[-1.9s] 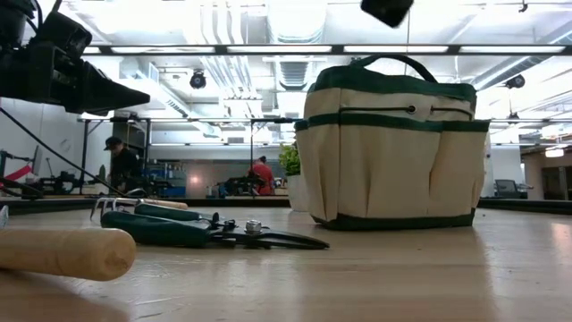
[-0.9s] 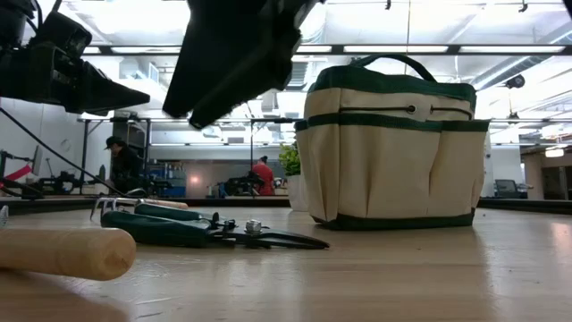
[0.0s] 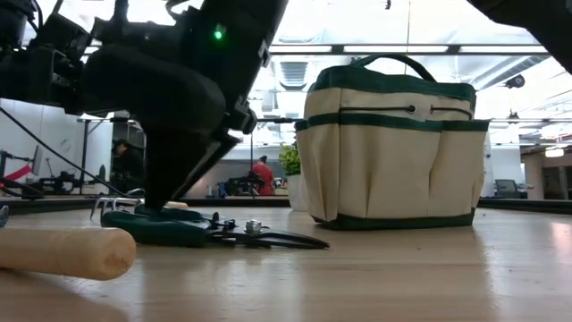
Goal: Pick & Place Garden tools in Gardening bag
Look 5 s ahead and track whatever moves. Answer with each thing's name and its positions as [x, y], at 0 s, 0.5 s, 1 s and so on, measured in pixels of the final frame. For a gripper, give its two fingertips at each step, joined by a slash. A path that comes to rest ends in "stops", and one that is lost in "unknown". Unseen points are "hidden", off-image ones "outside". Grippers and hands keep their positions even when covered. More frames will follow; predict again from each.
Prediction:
green-handled pruning shears: [207, 229] [209, 229] [211, 225] [193, 161] [290, 3] [458, 0] [450, 39] [440, 45] [434, 50] [430, 55] [433, 70]
robot's right gripper: [163, 207]/[178, 199] [176, 233]/[187, 226] [175, 230]/[178, 228] [155, 162]/[159, 162] outside outside [418, 18]/[420, 21] [416, 35]/[419, 36] [410, 17]/[413, 19] [404, 36]/[407, 37] [403, 42]/[408, 43]

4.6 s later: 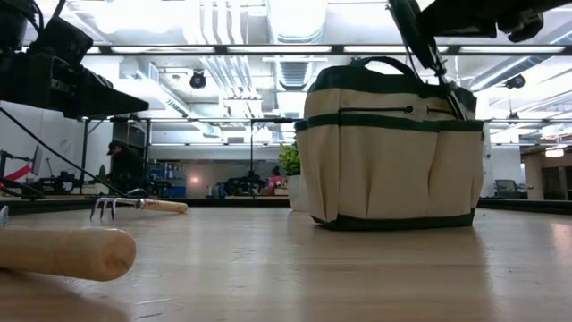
green-handled pruning shears: [429, 55] [434, 73] [440, 91] [445, 108] [455, 111] [458, 116] [460, 121] stops
robot's right gripper: [404, 38]/[407, 39] [403, 42]/[408, 43] [406, 44]/[413, 43] [421, 72]/[424, 70] [432, 84]/[436, 82] [447, 57]/[447, 61] [449, 89]/[450, 89] [454, 79]/[453, 82] [456, 50]/[453, 59] outside outside/[417, 12]

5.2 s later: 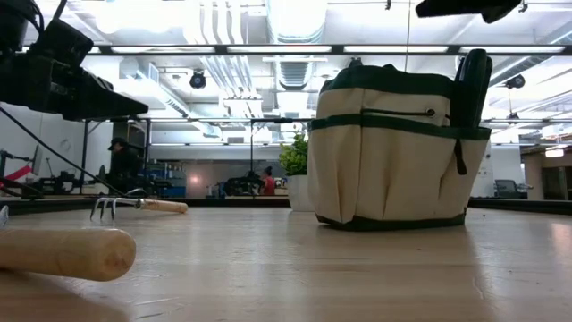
wooden-handled hand rake: [139, 207] [139, 207] [139, 207] [139, 207] [139, 207] [139, 207] [139, 207] [139, 207] [139, 207] [114, 206] [69, 204]
robot's left gripper: [144, 115]/[144, 115] [144, 115]/[144, 115] [144, 115]/[144, 115] [144, 115]/[144, 115] [144, 115]/[144, 115] [143, 118]/[143, 118] [150, 76]/[149, 75] [143, 129]/[143, 128] [112, 179]/[118, 171] [102, 203]/[107, 199] [112, 199]/[112, 199]
robot's right gripper: [415, 9]/[411, 24] [397, 30]/[397, 41] [392, 16]/[392, 30] outside/[391, 10] outside outside outside outside outside outside outside

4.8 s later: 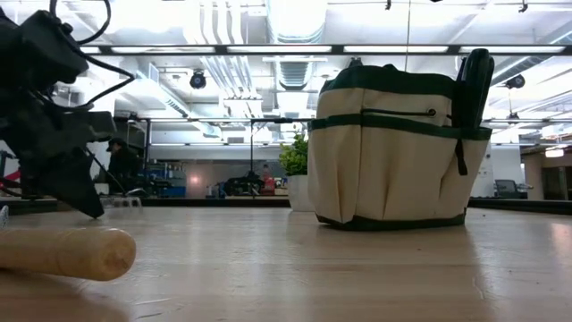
wooden-handled hand rake: [99, 205] [54, 204] [55, 205] [55, 205] [55, 205] [55, 205] [55, 205] [58, 205] [63, 206] [85, 201] [117, 194]
robot's left gripper: [103, 205]/[105, 204] [121, 181]/[121, 181] [119, 170]/[130, 171] [109, 180]/[122, 187] [83, 173]/[93, 186] [74, 184]/[85, 196] [79, 192]/[90, 203] [90, 189]/[102, 197] [81, 175]/[93, 184] [80, 203]/[92, 210] [112, 201]/[117, 203]

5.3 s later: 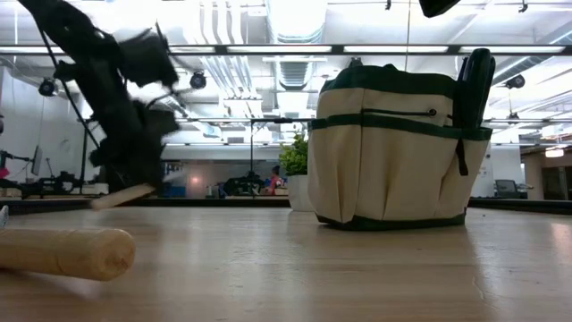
wooden-handled hand rake: [137, 190] [211, 46] [264, 4] hidden hidden hidden hidden hidden hidden hidden hidden
robot's left gripper: [161, 184]/[166, 183] [235, 34]/[235, 23] outside outside outside outside outside outside outside stops

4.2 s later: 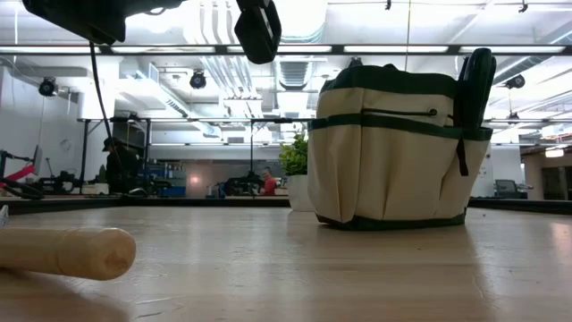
green-handled pruning shears: [464, 122] [464, 122] [464, 122] [464, 122] [464, 122] [464, 122] [465, 121] [467, 121] [469, 121] [477, 123] [476, 123]
wooden-handled hand rake: hidden hidden hidden [302, 3] [303, 3] [312, 12] [319, 24] [325, 36] [332, 48] [336, 80] [343, 103]
robot's left gripper: outside outside outside outside outside outside outside [301, 15]/outside [288, 41]/[294, 16] [290, 34]/[296, 8] [292, 38]/[299, 13]
robot's right gripper: outside outside outside outside outside outside outside outside outside [323, 27]/[323, 27] [322, 51]/[325, 56]

